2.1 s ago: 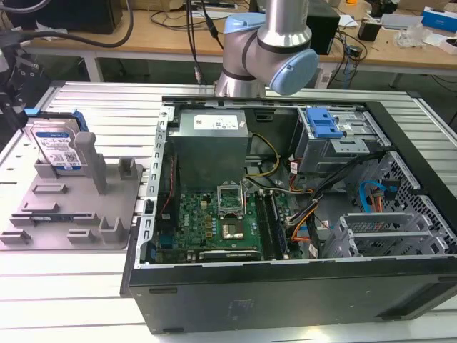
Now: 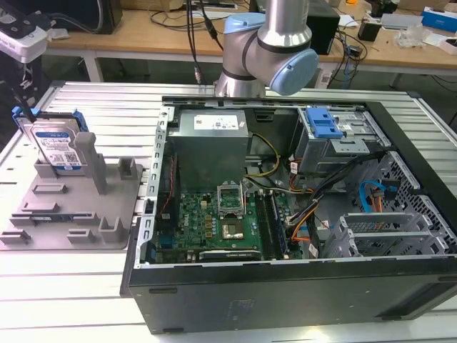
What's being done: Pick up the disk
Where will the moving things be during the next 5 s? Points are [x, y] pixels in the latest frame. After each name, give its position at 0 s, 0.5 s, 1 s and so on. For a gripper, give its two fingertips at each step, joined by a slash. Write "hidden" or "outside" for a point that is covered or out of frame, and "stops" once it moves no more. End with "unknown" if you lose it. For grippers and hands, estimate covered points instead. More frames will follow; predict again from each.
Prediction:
gripper: [33, 121]/[19, 116] [33, 122]/[20, 115] [33, 122]/[21, 114] [32, 122]/[23, 113] [31, 121]/[24, 112] [29, 122]/[24, 111] [28, 122]/[25, 109] [26, 123]/[28, 108] [24, 123]/[33, 107] [26, 120]/[36, 104] [23, 117]/[33, 102]

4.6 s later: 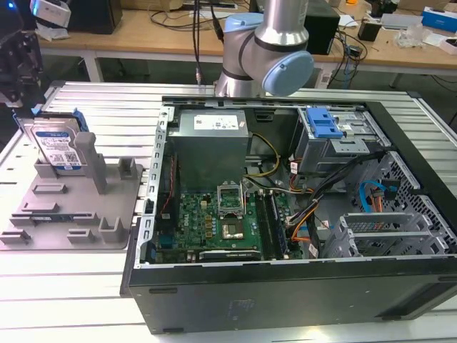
gripper: [26, 119]/[37, 103] [22, 117]/[32, 102] [21, 116]/[31, 102] [22, 116]/[32, 102] [24, 120]/[34, 105] [26, 122]/[35, 108] [27, 124]/[36, 109] [28, 125]/[37, 110] [28, 126]/[37, 112] stops

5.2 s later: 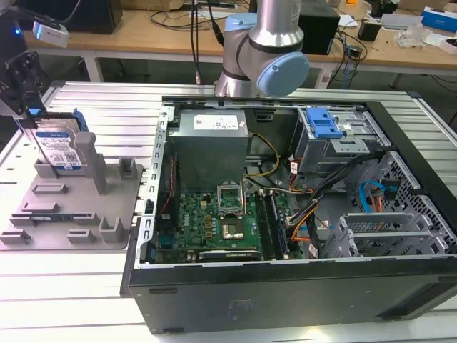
gripper: [30, 129]/[39, 114] [31, 130]/[40, 116] [32, 132]/[41, 118] [33, 133]/[40, 120] [34, 134]/[40, 122] stops

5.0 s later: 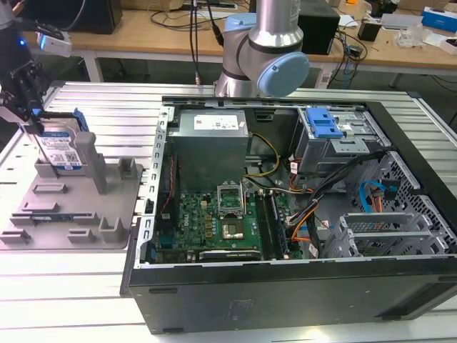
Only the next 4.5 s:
hard disk in blue caddy: [57, 142] [57, 140] [55, 136] [54, 131] [50, 121] [46, 112] [41, 99] [34, 82] [27, 64] [20, 47]
gripper: [36, 134]/[39, 124] [35, 132]/[38, 122] [33, 128]/[37, 118] [31, 122]/[34, 112] [25, 111]/[29, 101] [20, 100]/[24, 90] [16, 94]/[21, 83] outside outside outside

